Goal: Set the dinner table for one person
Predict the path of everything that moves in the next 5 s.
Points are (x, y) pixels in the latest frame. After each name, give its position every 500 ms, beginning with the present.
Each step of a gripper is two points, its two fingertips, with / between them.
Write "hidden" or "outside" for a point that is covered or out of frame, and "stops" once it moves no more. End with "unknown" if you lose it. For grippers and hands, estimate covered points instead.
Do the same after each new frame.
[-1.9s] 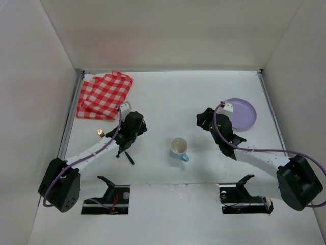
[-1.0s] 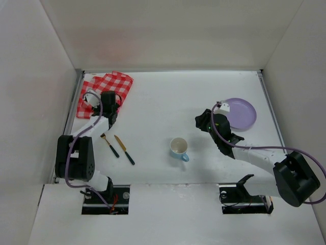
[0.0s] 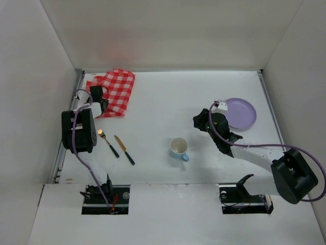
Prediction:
red checkered cloth: (111, 94) (149, 96) (151, 101) (152, 103) (152, 103) (159, 102) (168, 102) (172, 107) (172, 107) (171, 107) (169, 110)
robot's left gripper: (104, 107)/(105, 105) (151, 108)/(152, 107) (148, 114)/(152, 110) (141, 115)/(145, 111) (142, 116)/(143, 115) (169, 93)/(171, 92) (196, 113)/(203, 116) (148, 114)/(155, 111) (133, 131)/(138, 125) (134, 129)/(136, 127) (131, 131)/(132, 130)
robot's right gripper: (194, 118)/(200, 119) (194, 116)/(201, 118) (194, 116)/(201, 118) (194, 116)/(201, 118) (194, 117)/(201, 118) (198, 115)/(205, 117) (225, 113)/(229, 118) (210, 120)/(214, 123) (204, 124)/(209, 128) (205, 122)/(205, 122) (204, 129)/(204, 129)

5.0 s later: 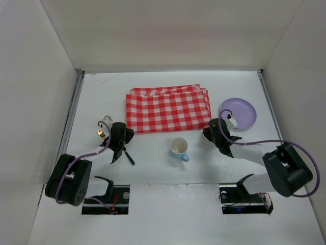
red checkered cloth: (169, 110) (168, 112) (168, 112) (172, 114) (173, 116) stops
light blue mug: (179, 149) (179, 149) (179, 149) (179, 149) (179, 149) (179, 149) (179, 149) (179, 149) (178, 147) (179, 135) (183, 110)
robot's left gripper: (131, 131)/(132, 130) (130, 136)/(132, 135) (131, 137)/(133, 135) (134, 136)/(135, 135) (134, 141)/(136, 138) (132, 133)/(135, 131) (143, 132)/(145, 131) (142, 129)/(145, 128) (133, 126)/(136, 124) (126, 130)/(131, 126) (126, 131)/(131, 127)
robot's right gripper: (204, 130)/(204, 130) (206, 132)/(212, 138) (203, 126)/(206, 129) (207, 130)/(207, 130) (209, 135)/(212, 140) (218, 133)/(219, 134) (185, 153)/(193, 151) (182, 158)/(192, 154) (181, 156)/(183, 155) (182, 139)/(183, 138) (181, 119)/(183, 118)

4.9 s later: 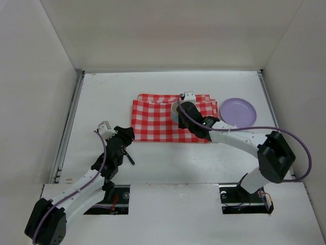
light blue mug: (179, 112) (204, 99) stops
gold knife with dark handle: (124, 150) (124, 150) (124, 150) (124, 150) (124, 150) (124, 150) (124, 150) (124, 150) (125, 150) (150, 132) (180, 119)
robot's left gripper: (126, 131)/(131, 127) (126, 131)/(131, 128) (127, 131)/(132, 128) (127, 131)/(132, 127) (129, 132)/(131, 130) (123, 140)/(127, 137) (123, 156)/(128, 153) (125, 155)/(129, 153) (126, 155)/(128, 153) (141, 141)/(144, 140) (184, 120)/(187, 120)
robot's right gripper: (180, 119)/(181, 119) (202, 105)/(204, 105) (203, 102)/(204, 103) (199, 97)/(207, 98) (205, 100)/(212, 101) (211, 118)/(214, 119) (201, 125)/(205, 125) (196, 126)/(200, 126) (202, 122)/(208, 123) (210, 120)/(216, 122) (212, 120)/(218, 123)

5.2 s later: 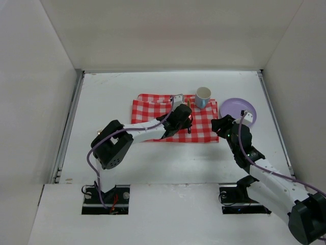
robot's left gripper: (188, 122)/(190, 121) (194, 121)/(196, 120) (192, 122)/(194, 121) (191, 123)/(195, 122) (182, 121)/(188, 119) (173, 117)/(181, 116) (160, 112)/(166, 109) (160, 119)/(166, 116) (151, 130)/(157, 128) (149, 129)/(155, 127) (146, 127)/(151, 124)
robot's right gripper: (212, 120)/(219, 123) (212, 120)/(218, 123) (212, 120)/(218, 124) (212, 120)/(218, 124) (216, 121)/(219, 122) (233, 122)/(237, 126) (245, 127)/(249, 133) (247, 126)/(251, 132) (251, 124)/(251, 124) (250, 123)/(251, 125) (250, 122)/(250, 122)

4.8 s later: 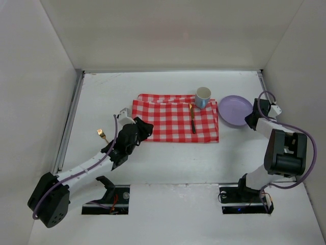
purple plate: (236, 110) (237, 114) (226, 95) (172, 119) (177, 126) (177, 126) (176, 126) (173, 123) (169, 120) stops
robot's left gripper: (147, 127)/(152, 125) (146, 126)/(150, 124) (145, 128)/(146, 128) (136, 129)/(140, 126) (137, 129)/(141, 127) (138, 131)/(142, 128) stops
robot's right gripper: (250, 122)/(250, 122) (253, 123)/(253, 123) (248, 102)/(248, 102) (190, 112)/(190, 112) (188, 108)/(188, 108) (193, 127)/(197, 128) (194, 130)/(194, 130) (187, 123)/(187, 123) (190, 120)/(193, 122) (197, 126)/(200, 127) (196, 127)/(198, 128)

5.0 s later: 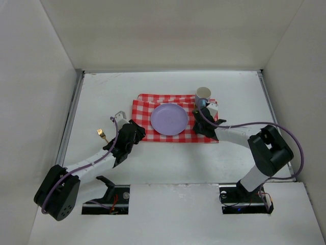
robot's left gripper: (139, 131)/(143, 128) (139, 131)/(143, 128) (138, 130)/(142, 127) (138, 130)/(142, 127) (138, 131)/(142, 128) (133, 131)/(138, 128) (113, 145)/(118, 141) (110, 150)/(115, 147) (112, 148)/(114, 147) (120, 133)/(122, 132) (144, 122)/(147, 122)
robot's right gripper: (196, 127)/(198, 128) (195, 127)/(199, 128) (194, 130)/(195, 130) (191, 131)/(192, 131) (191, 132)/(192, 132) (189, 126)/(197, 127) (197, 115)/(199, 116) (194, 121)/(198, 121) (196, 118)/(200, 119) (198, 117)/(203, 118) (199, 118)/(204, 119)

